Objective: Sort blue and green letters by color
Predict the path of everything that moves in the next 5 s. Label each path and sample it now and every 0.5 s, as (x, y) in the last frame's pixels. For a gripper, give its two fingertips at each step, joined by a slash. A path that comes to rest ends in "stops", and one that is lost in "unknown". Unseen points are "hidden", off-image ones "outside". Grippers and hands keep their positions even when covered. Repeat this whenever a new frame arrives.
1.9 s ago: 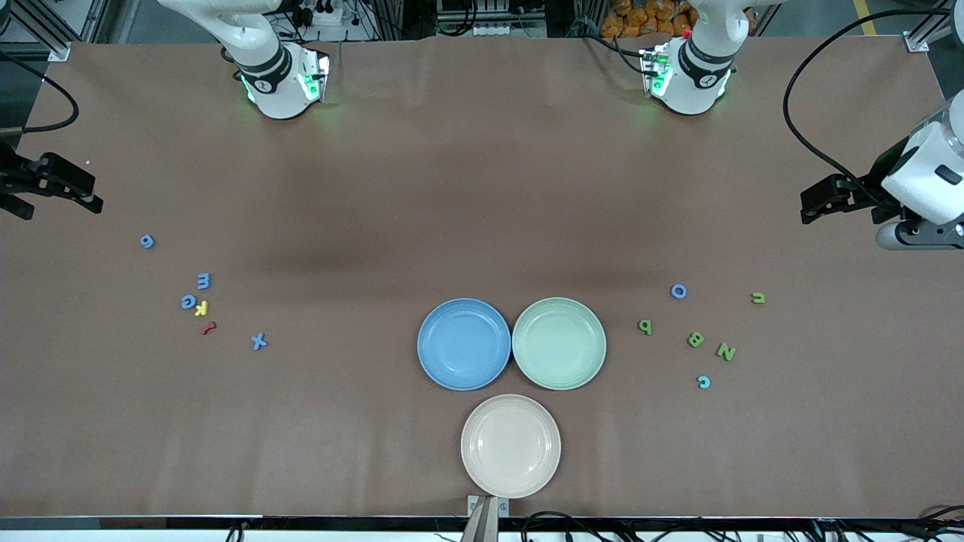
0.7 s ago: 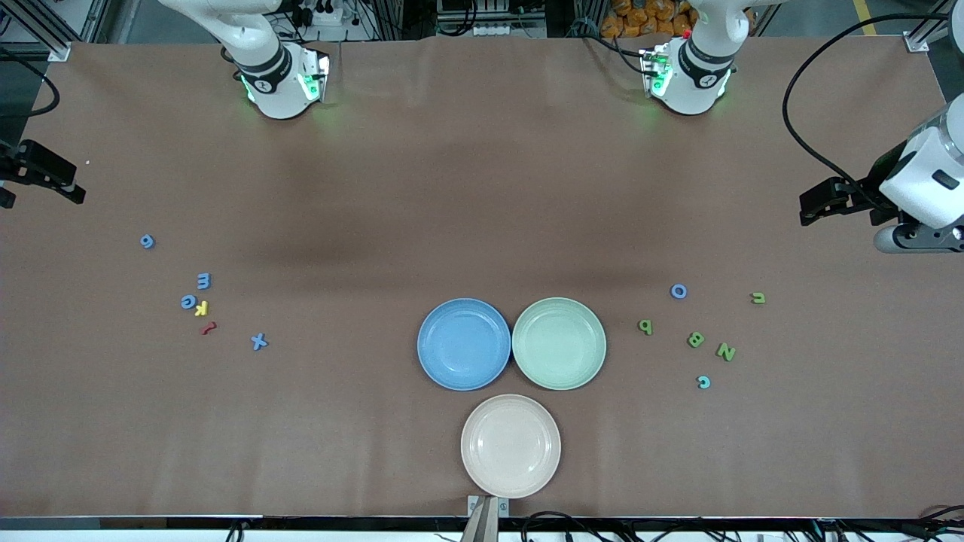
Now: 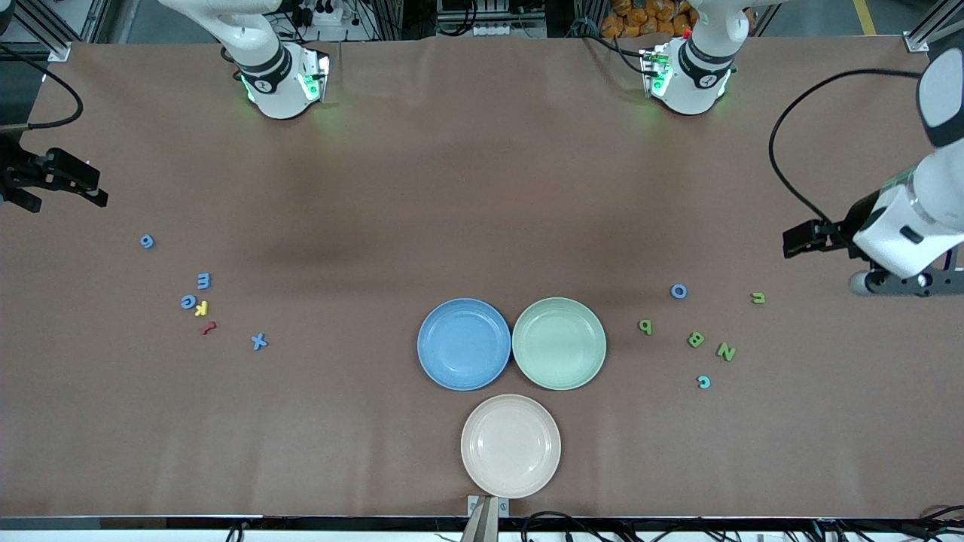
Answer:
robot's left gripper: (788, 254)/(847, 253) (787, 286)/(841, 287) (766, 309)/(814, 309) (749, 307)/(792, 308) (747, 302)/(787, 304) (742, 302)/(780, 303) (740, 298)/(777, 300) (747, 298)/(775, 300) (755, 300)/(769, 301) (756, 303)/(767, 304) (754, 314)/(766, 314)
robot's right gripper: (43, 207)/(104, 202) (23, 197)/(83, 190) (12, 183)/(72, 175) (69, 209)/(121, 200) (132, 257)/(176, 252) (139, 272)/(181, 269) (140, 276)/(180, 275) (154, 275)/(192, 275) (182, 280)/(219, 278) (186, 278)/(222, 276) (190, 278)/(220, 276)

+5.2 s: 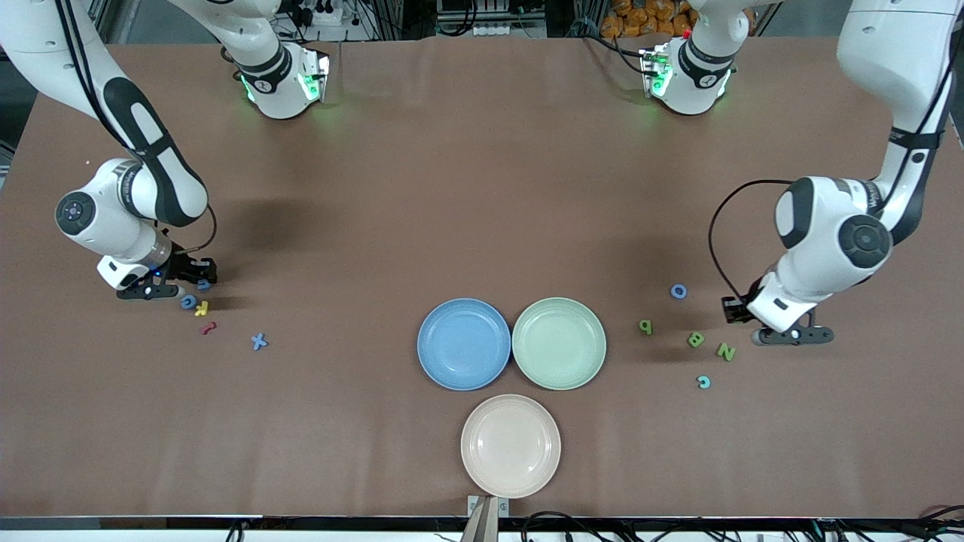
blue letter E: (203, 280) (222, 281) (262, 282) (305, 284) (360, 291) (412, 309) (451, 319) (458, 320) stops
robot's left gripper: (729, 319)/(741, 319) (646, 320)/(658, 318) (582, 326)/(593, 323) (563, 337)/(582, 330) (574, 347)/(613, 336) (625, 346)/(665, 341) (636, 332)/(675, 329) (628, 326)/(666, 323) (626, 323)/(661, 322) (637, 326)/(649, 326) (640, 329)/(652, 329)
robot's right gripper: (195, 280)/(213, 278) (207, 280)/(217, 281) (264, 276)/(274, 278) (297, 278)/(306, 283) (360, 286)/(370, 291) (412, 304)/(422, 308) (434, 311)/(453, 319) (410, 303)/(443, 321) (336, 301)/(375, 310) (262, 303)/(301, 303) (242, 328)/(283, 320)

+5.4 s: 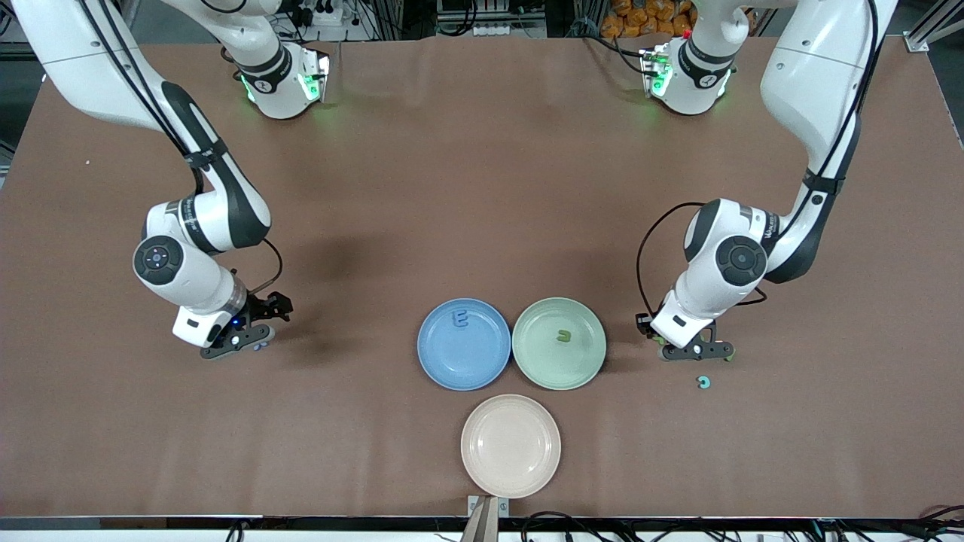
blue letter X: (259, 342) (259, 342) (259, 342) (259, 342) (259, 342) (259, 342) (259, 342) hidden hidden hidden (437, 340)
green letter P: (652, 334) (625, 333) (582, 330) stops
robot's left gripper: (648, 334)/(660, 334) (617, 332)/(629, 331) (576, 327)/(590, 324) (580, 335)/(620, 329) (635, 340)/(677, 347) (676, 332)/(713, 355) (692, 324)/(725, 351) (682, 322)/(715, 348) (685, 326)/(705, 343) (692, 333)/(701, 341) (693, 341)/(704, 347)
robot's right gripper: (245, 333)/(285, 318) (226, 354)/(264, 333) (228, 363)/(265, 343) (238, 351)/(275, 334) (240, 351)/(276, 333) (240, 350)/(276, 333) (247, 350)/(265, 342) (250, 349)/(264, 343) (291, 339)/(304, 335) (346, 332)/(359, 331) (414, 329)/(426, 332)

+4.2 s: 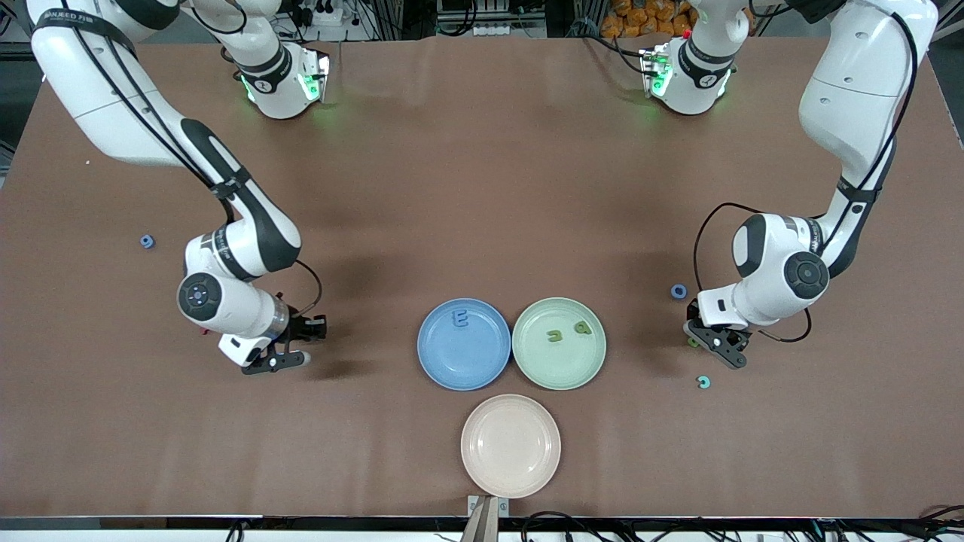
green letter B: (694, 339) (690, 341) (686, 343) hidden hidden (574, 345) stops
robot's left gripper: (691, 332)/(702, 341) (691, 336)/(702, 343) (682, 343)/(694, 348) (615, 333)/(628, 337) (580, 328)/(592, 329) (574, 333)/(610, 334) (620, 342)/(661, 348) (669, 343)/(709, 359) (709, 338)/(748, 359) stops
robot's right gripper: (309, 337)/(321, 334) (378, 327)/(391, 327) (428, 333)/(442, 337) (406, 333)/(442, 341) (355, 343)/(394, 343) (240, 351)/(280, 341) (162, 332)/(202, 318) (163, 314)/(198, 295) (170, 312)/(204, 292) stops

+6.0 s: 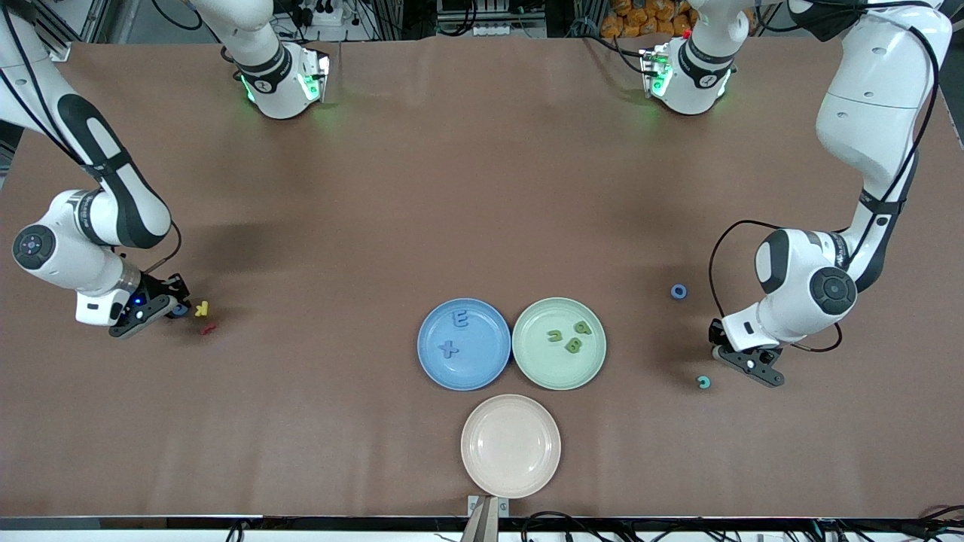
blue capital G: (179, 310) (181, 313) hidden hidden hidden hidden (444, 370) (469, 369) stops
robot's left gripper: (715, 350)/(728, 357) (717, 350)/(731, 356) (692, 345)/(707, 349) (634, 336)/(649, 337) (592, 321)/(606, 320) (579, 324)/(597, 320) (576, 328)/(617, 323) (619, 341)/(661, 342) (674, 347)/(717, 350) (730, 333)/(775, 336) (761, 302)/(811, 302)
robot's right gripper: (170, 314)/(187, 303) (173, 315)/(186, 307) (217, 331)/(231, 323) (293, 330)/(307, 327) (349, 322)/(363, 323) (405, 322)/(417, 329) (427, 333)/(441, 350) (415, 325)/(444, 349) (336, 328)/(374, 340) (290, 310)/(330, 315) (269, 283)/(308, 287)

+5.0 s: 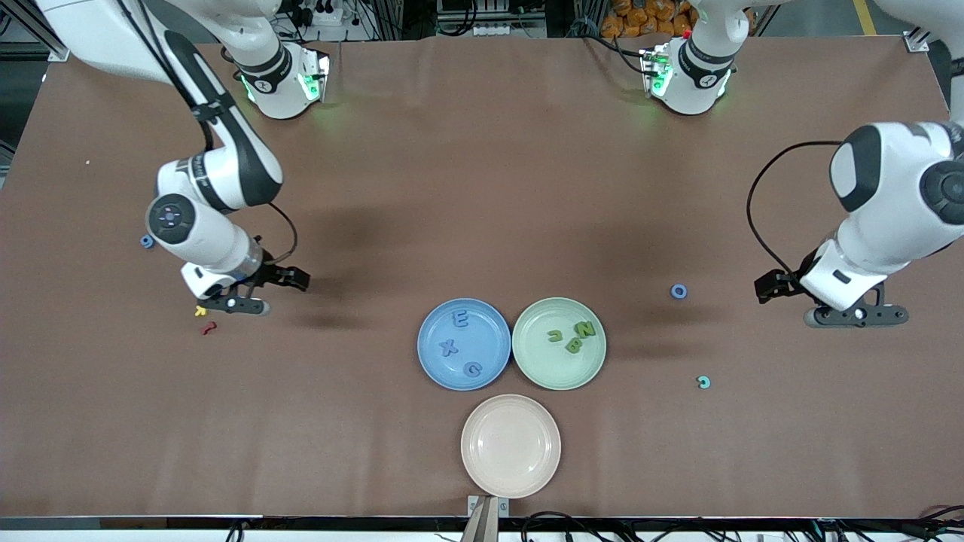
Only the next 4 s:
blue lowercase g: (146, 241) (146, 241) (146, 241) (146, 241) (146, 241) (146, 241) (150, 242) (166, 260) (187, 286)
robot's left gripper: (762, 300)/(812, 299) (784, 273)/(838, 270) (808, 238)/(868, 236) (818, 227)/(882, 224) (817, 220)/(881, 218) (813, 217)/(877, 215) (808, 216)/(872, 215) (800, 209)/(865, 210) (799, 213)/(864, 213)
robot's right gripper: (264, 283)/(303, 287) (183, 275)/(221, 274) (137, 254)/(172, 243) (134, 243)/(170, 230) (136, 239)/(171, 225) (137, 241)/(172, 227) (143, 241)/(160, 235) (144, 247)/(154, 243) (163, 277)/(174, 273)

